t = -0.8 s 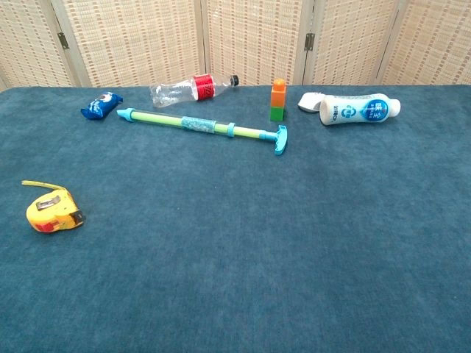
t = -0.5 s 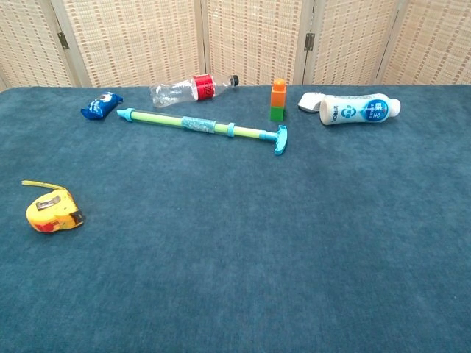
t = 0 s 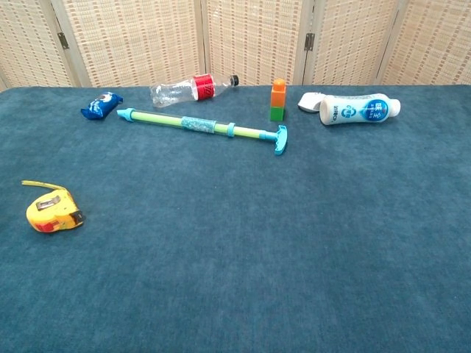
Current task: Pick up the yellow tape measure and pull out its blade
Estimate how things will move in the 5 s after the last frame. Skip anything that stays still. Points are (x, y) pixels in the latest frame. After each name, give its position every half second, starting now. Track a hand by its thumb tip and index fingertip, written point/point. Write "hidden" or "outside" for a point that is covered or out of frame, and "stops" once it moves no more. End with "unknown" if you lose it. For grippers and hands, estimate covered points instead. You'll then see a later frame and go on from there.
yellow tape measure: (54, 210) (54, 210) (54, 210) (54, 210) (46, 214) (46, 214) (46, 214) (51, 211) (70, 191) (115, 135) (156, 105)
left robot hand: outside (6, 185)/(60, 137) (38, 213)/(93, 177) (32, 221)/(82, 191) (6, 224)/(56, 194) (11, 231)/(60, 185) (20, 233)/(62, 187) (30, 229)/(64, 191) (50, 210)/(80, 172) (94, 156)/(124, 114) (133, 128)/(164, 81)
right robot hand: outside outside outside outside outside outside outside outside outside (431, 75)/(397, 36) (359, 76)/(336, 48)

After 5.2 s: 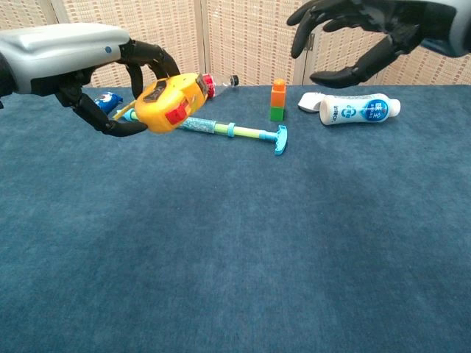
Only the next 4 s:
yellow tape measure: (170, 101) (188, 107) (194, 111) (195, 111) (194, 114) (190, 115) (179, 116) (155, 123) (136, 126)
left robot hand: (146, 126)/(179, 77) (163, 132)/(196, 82) (170, 135)/(202, 85) (171, 135)/(204, 85) (171, 137)/(205, 88) (168, 138)/(201, 89) (156, 139)/(188, 93) (129, 148)/(158, 104) (98, 155)/(125, 114)
right robot hand: (311, 77)/(294, 56) (258, 96)/(247, 79) (244, 96)/(235, 83) (233, 101)/(226, 87) (229, 105)/(223, 90) (229, 105)/(228, 94) (239, 101)/(243, 91) (265, 88)/(269, 78) (329, 55)/(334, 42)

